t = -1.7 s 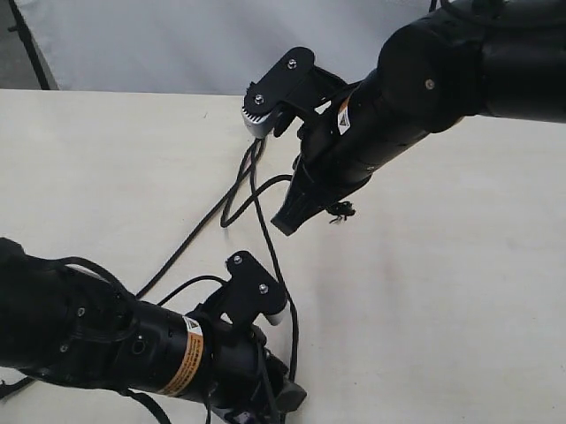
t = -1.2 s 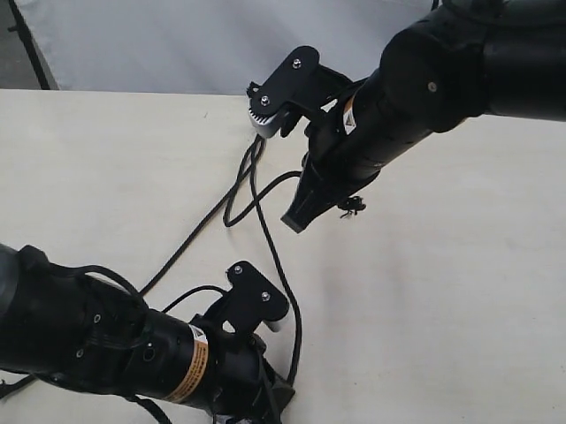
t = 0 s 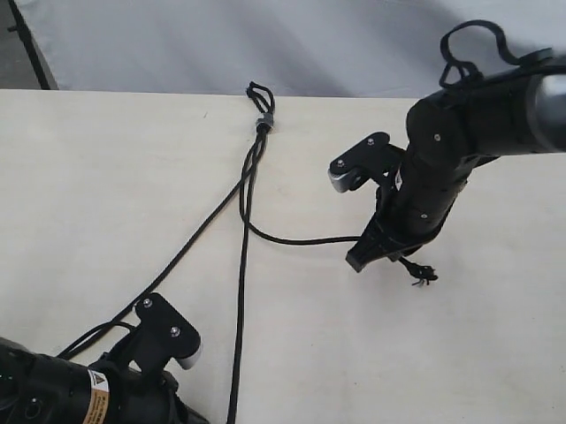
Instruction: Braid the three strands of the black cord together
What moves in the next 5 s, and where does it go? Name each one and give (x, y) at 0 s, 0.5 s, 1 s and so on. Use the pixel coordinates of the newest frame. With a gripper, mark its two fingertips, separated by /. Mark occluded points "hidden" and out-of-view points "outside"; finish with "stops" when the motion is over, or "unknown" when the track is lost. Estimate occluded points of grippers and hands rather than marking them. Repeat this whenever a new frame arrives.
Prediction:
black three-strand cord: (241, 252) (241, 254) (241, 254) (241, 254) (240, 254) (236, 251) (226, 246) (230, 251) (241, 254) stops
left gripper: (221, 422)/(210, 422) (221, 422)/(210, 422) (240, 405)/(226, 396) (268, 380)/(250, 362) (260, 381)/(250, 366) (191, 351)/(184, 342) (126, 287)/(122, 278) (140, 322)/(134, 312) (140, 323)/(134, 314) (141, 326)/(136, 318) (137, 324)/(132, 315)
right gripper: (392, 254)/(383, 245) (393, 273)/(382, 259) (392, 251)/(376, 225) (388, 211)/(366, 170) (386, 208)/(363, 167) (386, 211)/(364, 169) (387, 220)/(364, 178) (386, 218)/(363, 177) (382, 217)/(359, 175) (330, 264)/(304, 220) (288, 302)/(262, 257)

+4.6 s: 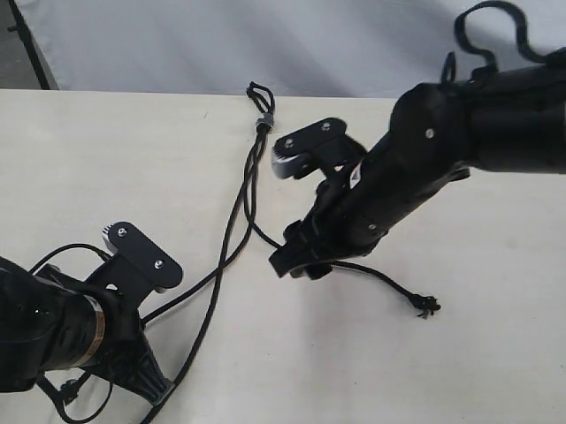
black three-strand cord: (241, 254) (241, 254) (241, 254) (241, 254) (241, 246) (232, 235) stops
left gripper: (142, 328)/(137, 319) (136, 323)/(131, 314) (131, 318)/(125, 309) (129, 314)/(123, 306) (140, 262)/(134, 254) (120, 208)/(115, 200) (116, 202)/(111, 194) (112, 196)/(107, 188) stops
right gripper: (317, 276)/(291, 231) (281, 308)/(255, 264) (249, 333)/(225, 288) (233, 326)/(217, 280) (234, 316)/(212, 271) (245, 377)/(218, 332) outside outside outside outside outside

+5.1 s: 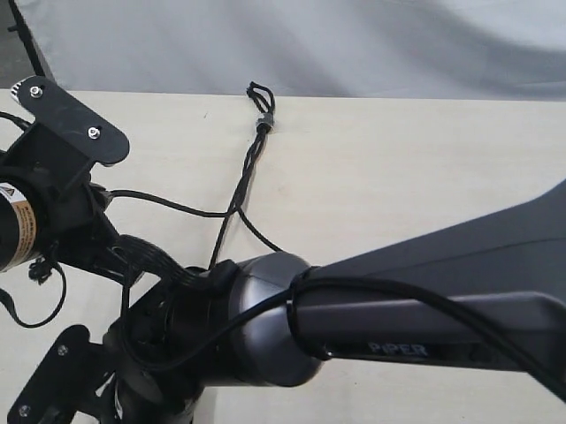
black three-strand cord: (230, 232) (228, 232) (230, 232) (231, 239) (234, 246) (234, 254) stops
left gripper: (111, 198)/(105, 190) (100, 199)/(95, 191) (100, 200)/(95, 192) (86, 232)/(81, 224) (96, 263)/(90, 256) (106, 300)/(100, 292) (107, 309)/(102, 301) (122, 320)/(109, 308) (89, 317)/(81, 289) (44, 309)/(44, 264) (52, 314)/(55, 268)

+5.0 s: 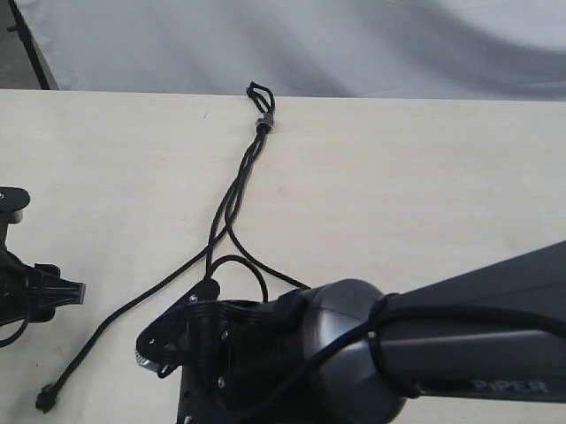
black three-strand cord: (233, 258) (233, 258) (237, 258) (264, 260) (264, 260) (264, 260) (264, 260) (264, 260) (264, 260) (264, 260) (256, 258)
left gripper: (52, 314)/(55, 268) (42, 316)/(44, 269) (42, 316)/(44, 269) (104, 340)/(112, 288) (120, 338)/(117, 302) (126, 337)/(117, 308) (130, 335)/(119, 307) (169, 338)/(166, 320) (206, 328)/(185, 307) (209, 337)/(195, 318) (180, 303)/(173, 292)
right gripper: outside outside (228, 408)/(214, 396) (274, 405)/(258, 397) (274, 405)/(258, 397) (274, 405)/(258, 397) (281, 401)/(251, 387) (317, 382)/(281, 351) (336, 368)/(303, 329) (356, 355)/(323, 318) (308, 390)/(278, 355)

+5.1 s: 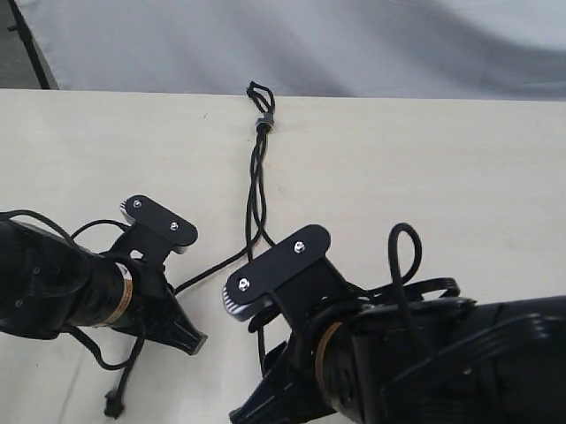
black three-strand cord: (255, 258) (253, 255) (252, 252) (253, 254) (254, 256) (254, 256) (254, 256) (254, 256) (261, 251) (273, 242) (272, 243)
left gripper: (174, 296)/(168, 287) (172, 284)/(166, 275) (149, 261)/(144, 253) (153, 273)/(148, 265) (158, 286)/(151, 277) (160, 287)/(151, 277) (162, 287)/(151, 276) (162, 287)/(151, 276) (162, 287)/(151, 276) (162, 287)/(151, 276) (157, 289)/(150, 280)
right gripper: (299, 397)/(269, 362) (288, 422)/(251, 409) (301, 411)/(290, 406) (325, 404)/(314, 400) (349, 397)/(339, 393) (342, 361)/(329, 336) (334, 325)/(319, 279) (336, 341)/(318, 296) (395, 286)/(385, 270) (437, 266)/(429, 257) (427, 268)/(419, 259)

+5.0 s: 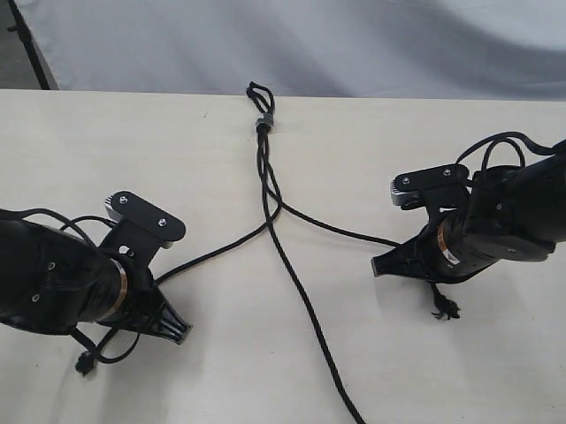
black three-strand cord: (272, 243) (263, 244) (263, 244) (263, 244) (263, 244) (262, 244) (260, 244) (260, 244) (262, 244) (274, 226) (278, 237)
left gripper: (157, 289)/(150, 280) (145, 314)/(139, 306) (149, 315)/(141, 305) (154, 316)/(143, 305) (154, 317)/(144, 307) (152, 322)/(141, 310) stops
right gripper: (427, 268)/(419, 259) (425, 268)/(417, 259) (404, 264)/(395, 237) (383, 260)/(373, 215) (335, 345)/(316, 294) (323, 392)/(302, 344) (308, 413)/(288, 371) (303, 405)/(288, 381) (302, 394)/(292, 385) (366, 212)/(359, 203) (383, 246)/(375, 235)

